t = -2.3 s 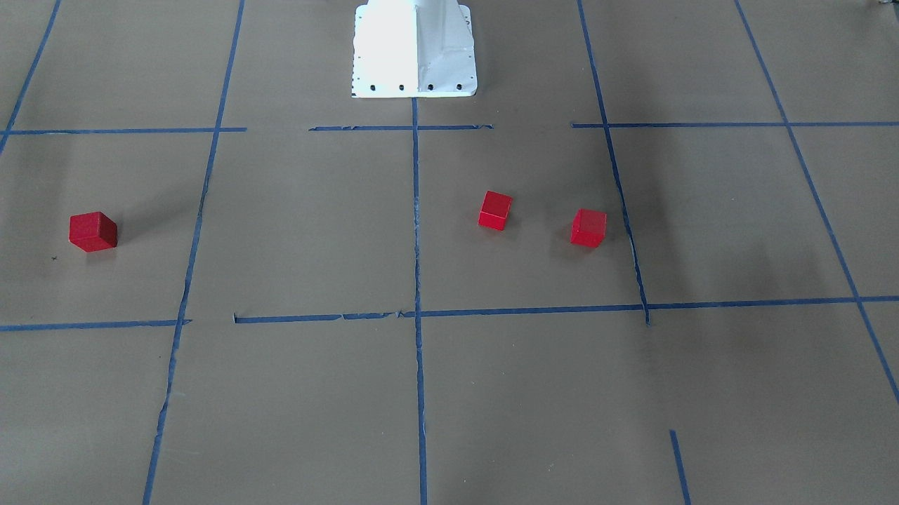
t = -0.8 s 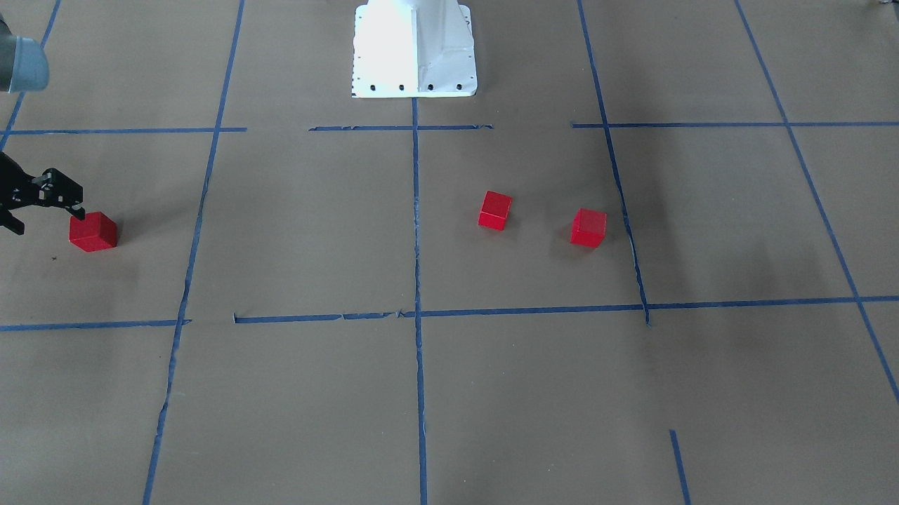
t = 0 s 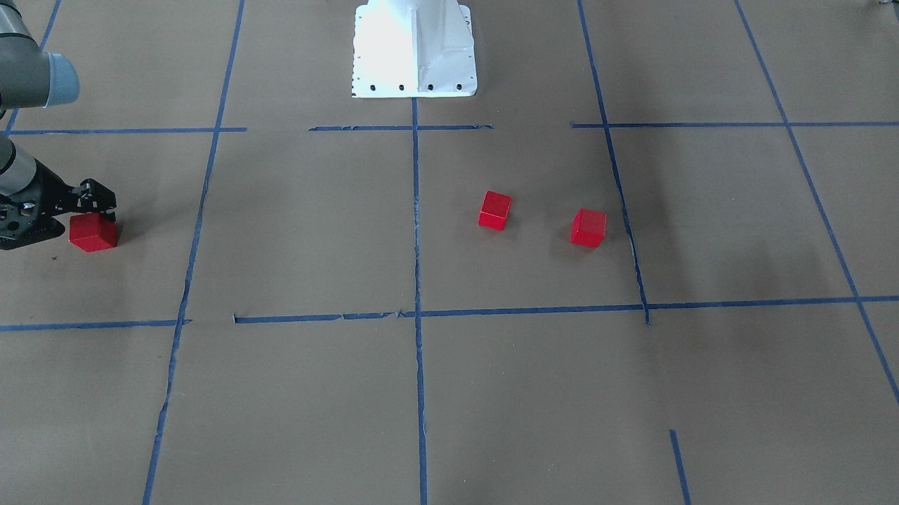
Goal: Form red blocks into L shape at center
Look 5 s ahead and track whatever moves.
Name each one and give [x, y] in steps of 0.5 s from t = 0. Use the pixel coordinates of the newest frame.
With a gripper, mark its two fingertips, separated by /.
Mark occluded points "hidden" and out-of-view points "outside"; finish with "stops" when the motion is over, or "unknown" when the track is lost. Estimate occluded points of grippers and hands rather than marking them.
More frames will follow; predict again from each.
red block: [93, 231] [93, 231] [112, 233] [173, 238] [248, 234] [331, 224] [415, 215] [417, 212] stops
robot's right gripper: [114, 220]/[62, 233] [120, 226]/[72, 239] [118, 232]/[88, 240] [162, 234]/[132, 243] [278, 237]/[249, 249] [367, 231]/[337, 237] [432, 220]/[404, 220] [434, 212]/[407, 212] [432, 212]/[405, 212] [431, 212]/[403, 212] [440, 208]/[401, 210]

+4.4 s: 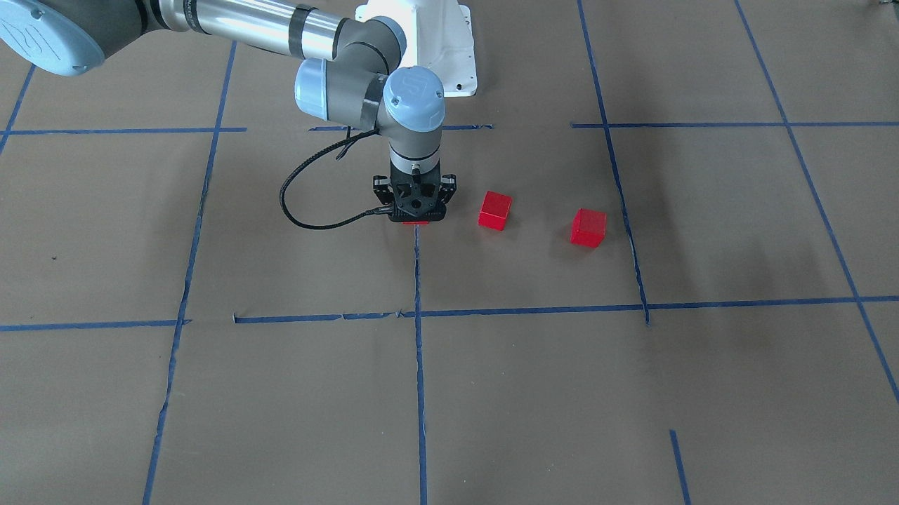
robot's left gripper: outside outside outside outside outside outside outside/[863, 155] [791, 203]/[739, 184] [637, 204]/[586, 189] [552, 205]/[503, 194] [524, 215]/[477, 206]
robot's right gripper: [431, 212]/[404, 212] [434, 210]/[404, 211] [440, 215]/[390, 217] [347, 259]/[286, 263] [111, 298]/[36, 317] outside outside outside stops

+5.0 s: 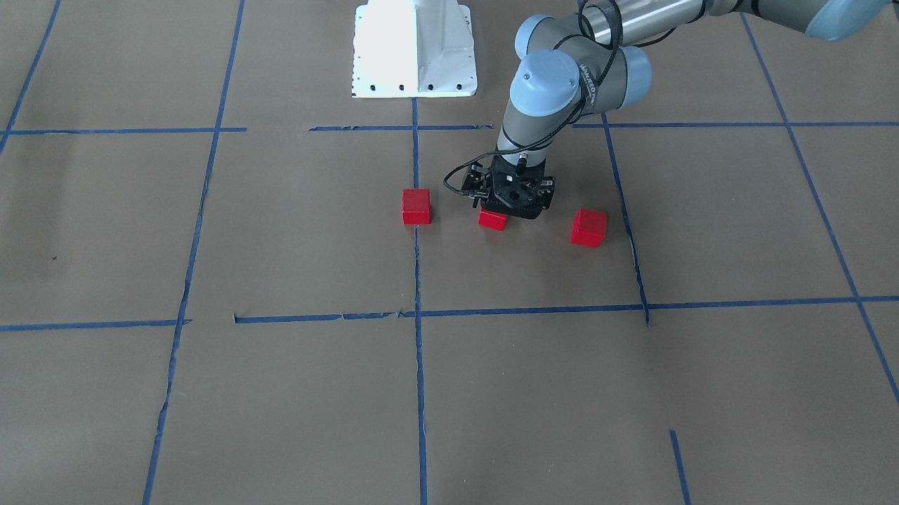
robot's left gripper: [523, 216]/[476, 207] [514, 224]/[471, 216] [504, 225]/[478, 221] [492, 239]/[464, 237] [452, 257]/[423, 257] [433, 245]/[405, 246] [431, 240]/[403, 240] stops

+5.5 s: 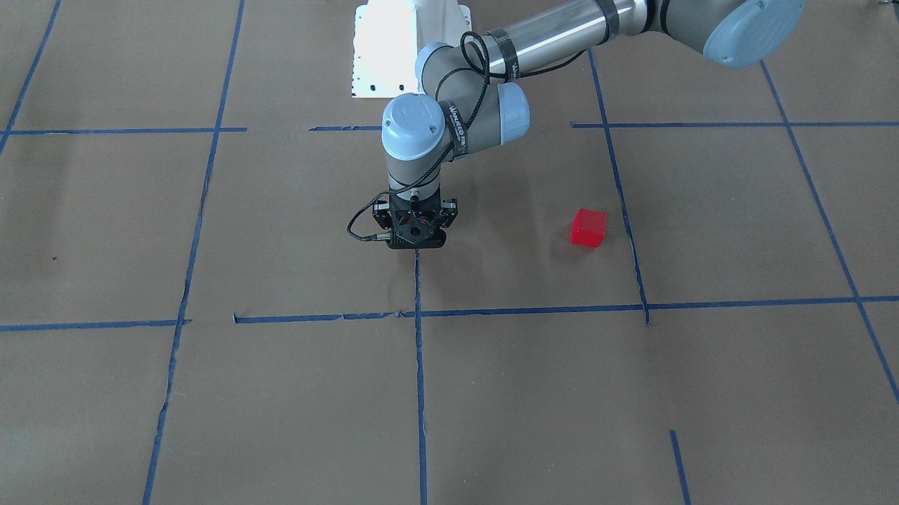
robot's left gripper: [429, 236]/[401, 237] [429, 236]/[401, 237] [429, 236]/[400, 237] [433, 235]/[396, 236] [462, 239]/[412, 239] [557, 233]/[506, 226] [601, 234]/[552, 224] [610, 237]/[562, 227] [614, 240]/[567, 231] [610, 243]/[570, 237] [603, 243]/[575, 239]

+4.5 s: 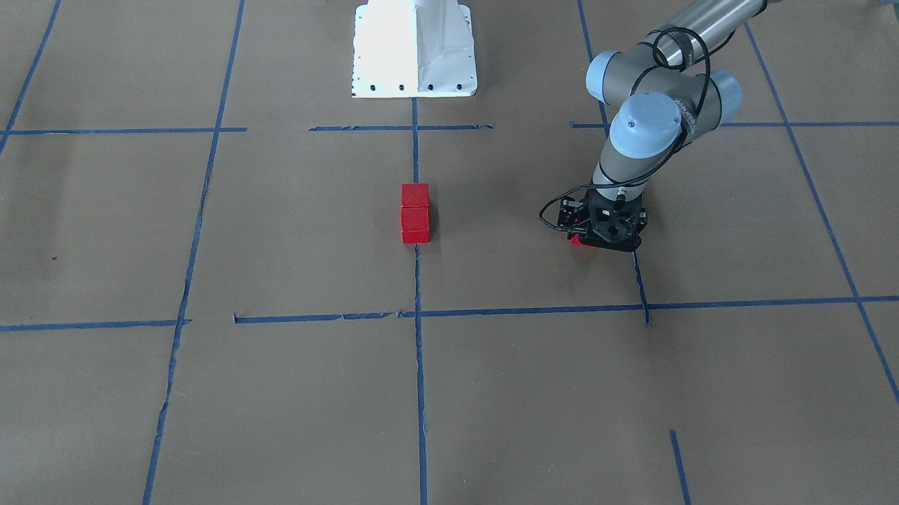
red block: [589, 227] [576, 219] [563, 212] [542, 209] [500, 218] [459, 227] [449, 224] stops
robot's left gripper: [609, 243]/[571, 237] [603, 243]/[575, 239] [605, 227]/[576, 232] [548, 203]/[536, 225] [499, 209]/[501, 235] [466, 221]/[470, 246] [453, 217]/[456, 242] stops

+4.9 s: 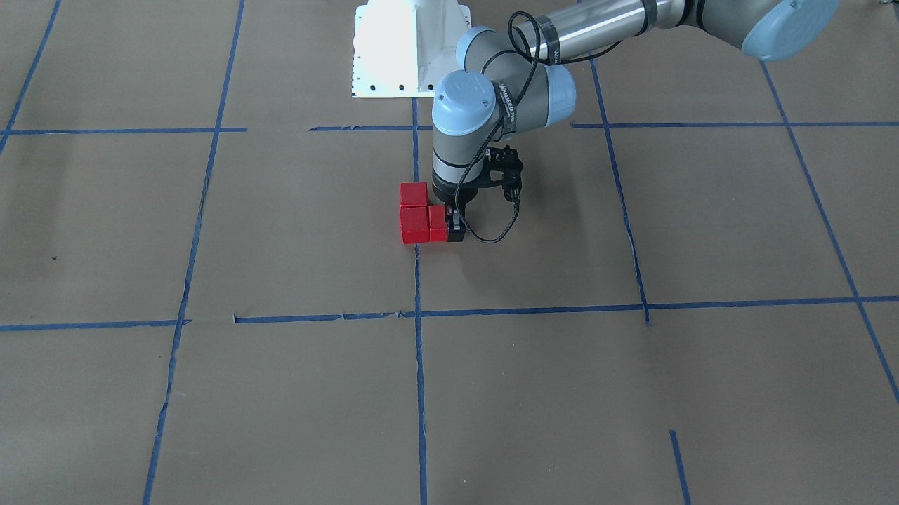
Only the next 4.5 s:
robot's left gripper: [450, 215]/[452, 241] [452, 207]/[453, 248] [480, 181]/[470, 222] [560, 174]/[530, 205] [705, 185]/[658, 199] [882, 175]/[826, 173] outside stops

